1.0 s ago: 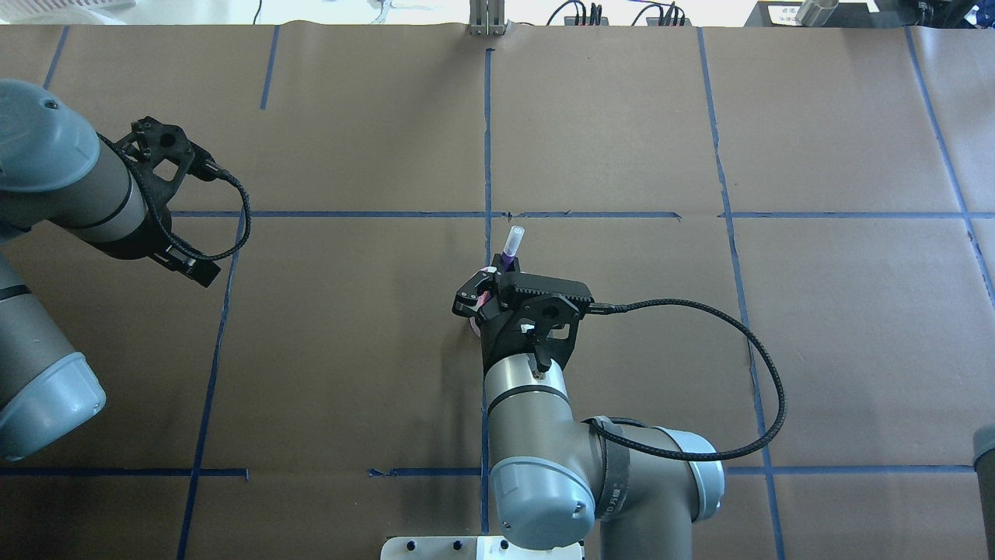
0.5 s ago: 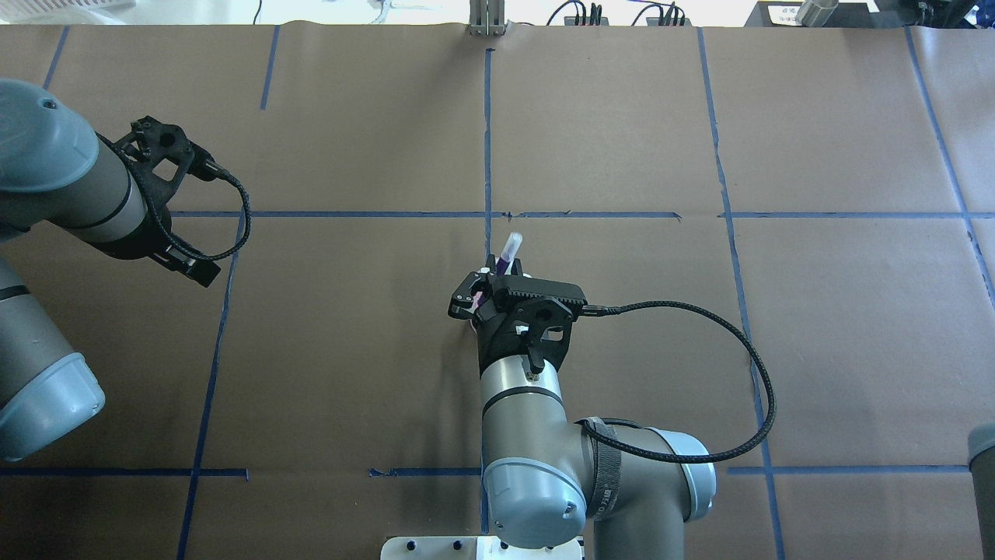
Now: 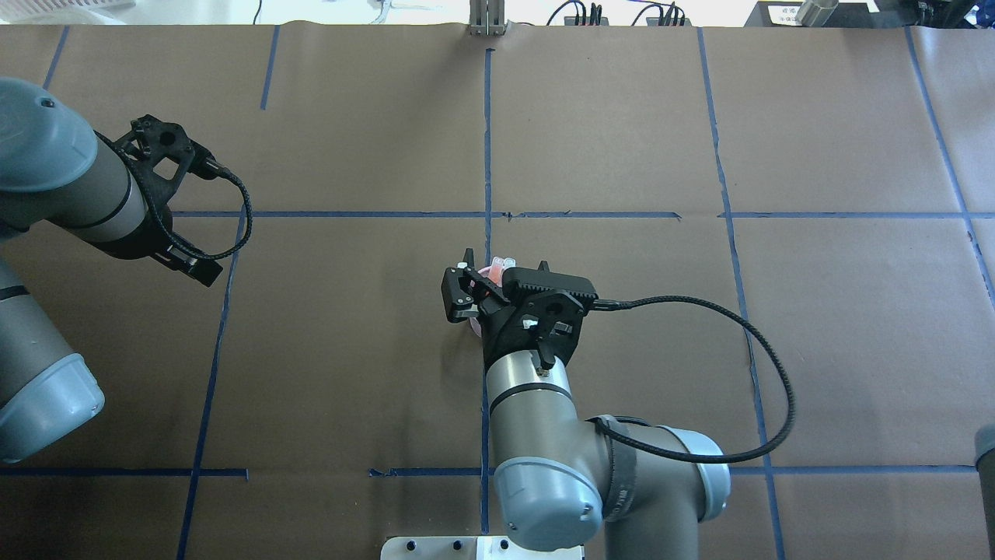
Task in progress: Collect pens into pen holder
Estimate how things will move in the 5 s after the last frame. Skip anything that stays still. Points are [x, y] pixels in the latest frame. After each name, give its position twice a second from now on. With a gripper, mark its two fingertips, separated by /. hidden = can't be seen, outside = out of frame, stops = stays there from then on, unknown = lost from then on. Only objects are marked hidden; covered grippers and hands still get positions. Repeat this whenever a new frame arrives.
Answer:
robot's left gripper: [148, 240]/[206, 275] [149, 254]/[207, 286] [78, 230]/[138, 265] outside/[40, 247] outside outside outside outside outside outside outside
robot's right gripper: [473, 255]/[538, 265] [507, 248]/[575, 257] [607, 250]/[672, 250] [759, 245]/[823, 233] [970, 260]/outside outside outside outside stops

